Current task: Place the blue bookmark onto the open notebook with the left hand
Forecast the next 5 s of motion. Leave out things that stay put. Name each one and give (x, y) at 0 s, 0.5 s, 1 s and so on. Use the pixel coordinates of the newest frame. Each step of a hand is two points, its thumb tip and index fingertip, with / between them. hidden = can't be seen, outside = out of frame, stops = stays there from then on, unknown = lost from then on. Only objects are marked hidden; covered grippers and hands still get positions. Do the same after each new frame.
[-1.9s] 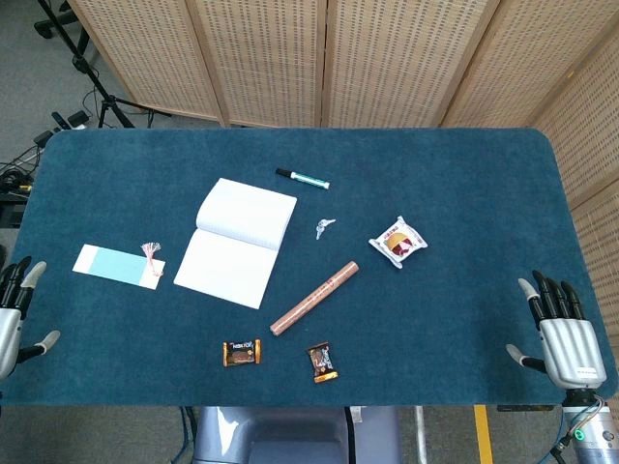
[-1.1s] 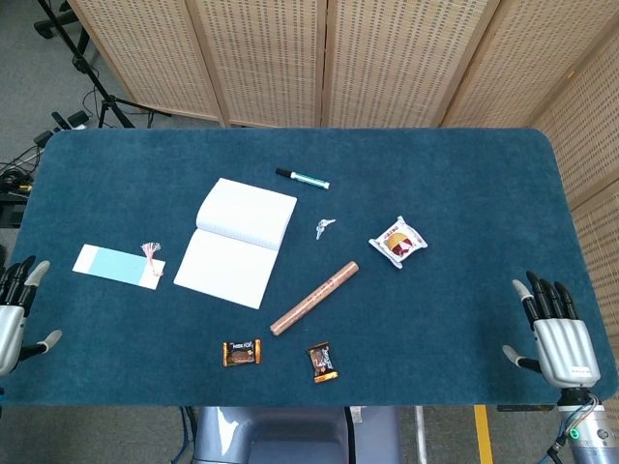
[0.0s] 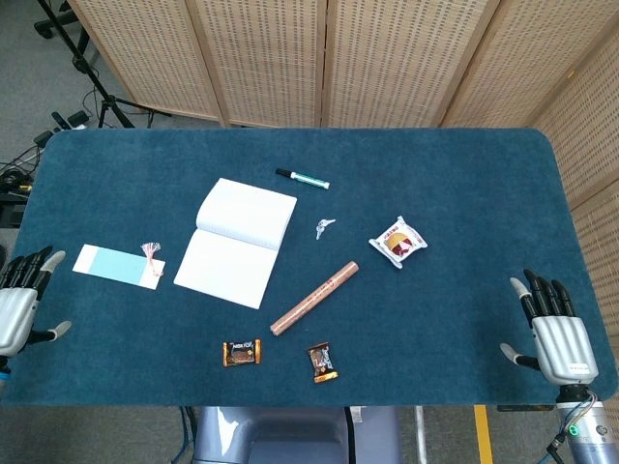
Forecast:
left robot hand: (69, 324)/(63, 253) (75, 297)/(81, 244) (80, 282)/(88, 239) (88, 279)/(98, 240) (94, 280)/(105, 241) (97, 281)/(111, 244) (102, 279)/(118, 242) (106, 281)/(124, 245) (107, 283)/(126, 248) stops
right robot hand: (502, 346)/(513, 279) (504, 345)/(515, 279) (506, 344)/(517, 279) (508, 342)/(521, 276) (510, 340)/(523, 274) (511, 338)/(525, 273) (513, 337)/(526, 272) stops

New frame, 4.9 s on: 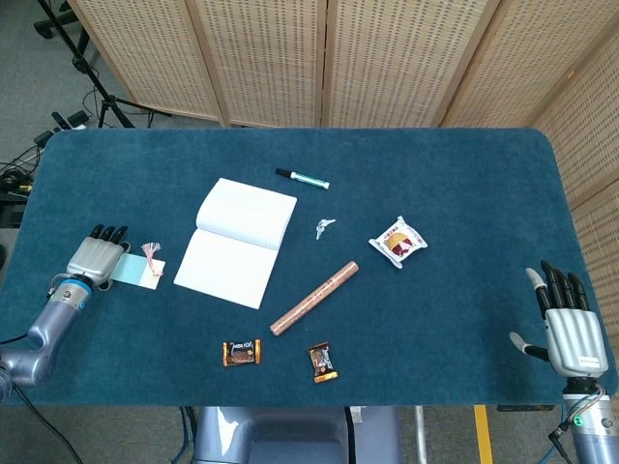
blue bookmark with pink tassel: (119, 267) (118, 266) (116, 262) (121, 252) (147, 243) (186, 246) (206, 251) (217, 256) (223, 257) stops
left robot hand: (109, 283)/(128, 249) (108, 282)/(126, 249) (105, 278)/(124, 245) (111, 270)/(130, 235) (138, 262)/(159, 225) (174, 263)/(196, 228) (194, 268)/(217, 235) (206, 273)/(229, 240) (213, 273)/(235, 240) stops
right robot hand: (512, 334)/(528, 270) (512, 334)/(528, 270) (512, 334)/(528, 270) (512, 335)/(529, 270) (512, 335)/(529, 270) (515, 335)/(534, 269) (517, 335)/(537, 269) stops

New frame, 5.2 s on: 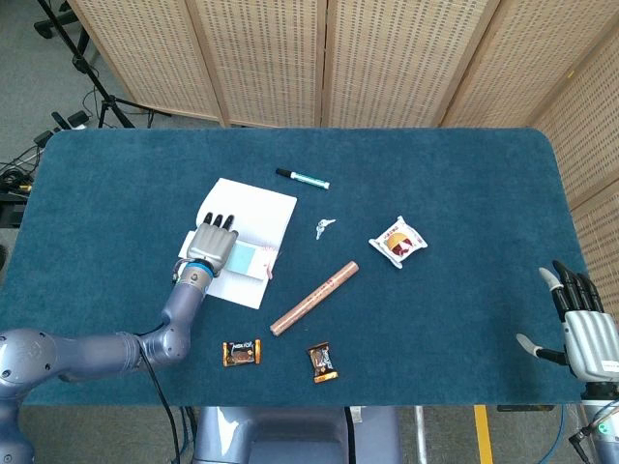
left robot hand: (217, 271)/(237, 237) (220, 270)/(239, 236) (223, 268)/(241, 234) (225, 267)/(242, 228) (226, 276)/(245, 234) (223, 292)/(244, 247) (217, 297)/(239, 251) (217, 299)/(239, 253) (216, 300)/(238, 254) (216, 301)/(237, 255) (220, 289)/(243, 240)

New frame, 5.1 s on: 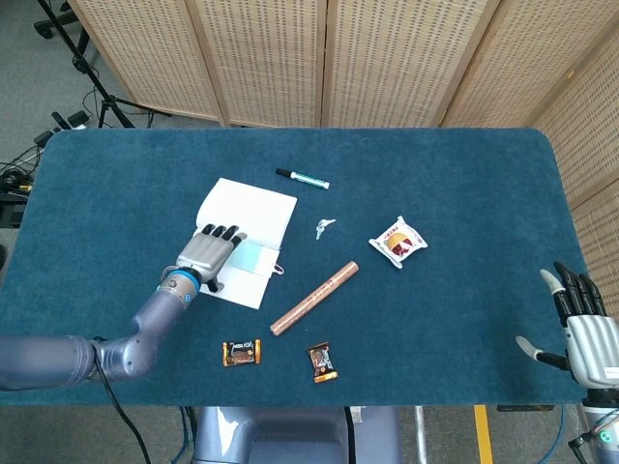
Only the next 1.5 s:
left robot hand: (221, 286)/(245, 236) (178, 275)/(192, 216) (105, 299)/(100, 237) (67, 324)/(49, 262)
right robot hand: (517, 338)/(542, 271) (519, 337)/(543, 270) (516, 336)/(536, 270) (510, 336)/(527, 271)

